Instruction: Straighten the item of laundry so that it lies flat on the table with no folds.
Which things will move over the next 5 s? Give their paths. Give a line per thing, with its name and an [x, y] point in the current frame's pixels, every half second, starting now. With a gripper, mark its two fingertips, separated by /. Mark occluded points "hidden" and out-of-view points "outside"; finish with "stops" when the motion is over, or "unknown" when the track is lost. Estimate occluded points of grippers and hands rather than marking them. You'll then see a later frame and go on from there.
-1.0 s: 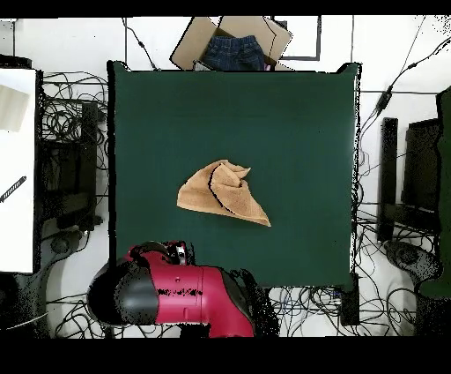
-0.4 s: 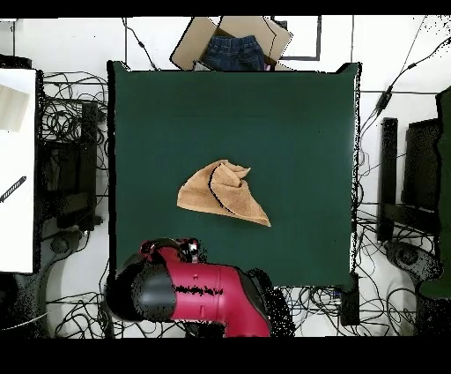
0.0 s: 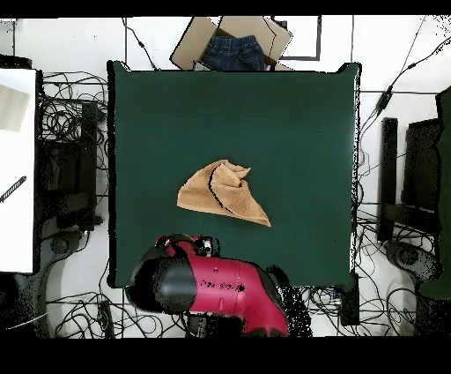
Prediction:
gripper: [184, 236]/[201, 236] [185, 226]/[200, 225] [187, 222]/[201, 221] [187, 227]/[201, 225] [187, 230]/[200, 229] [188, 220]/[201, 218] [190, 217]/[205, 216] [184, 225]/[200, 224] [179, 231]/[197, 230] [200, 228]/[218, 229] [247, 226]/[264, 230]

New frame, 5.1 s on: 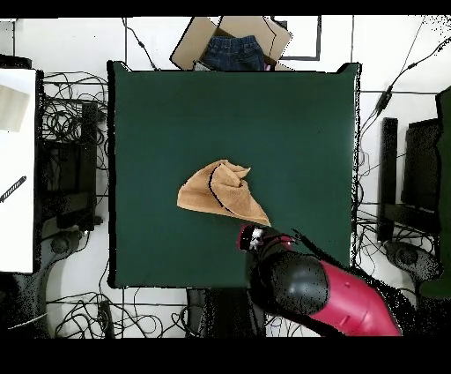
gripper: [258, 226]/[274, 230] [271, 227]/[287, 229] [263, 231]/[278, 231] [259, 238]/[274, 236] [261, 247]/[275, 245] [258, 250]/[272, 247] [245, 243]/[259, 239] [220, 237]/[233, 231] [187, 239]/[200, 233] [157, 245]/[171, 240] [137, 254]/[151, 249]

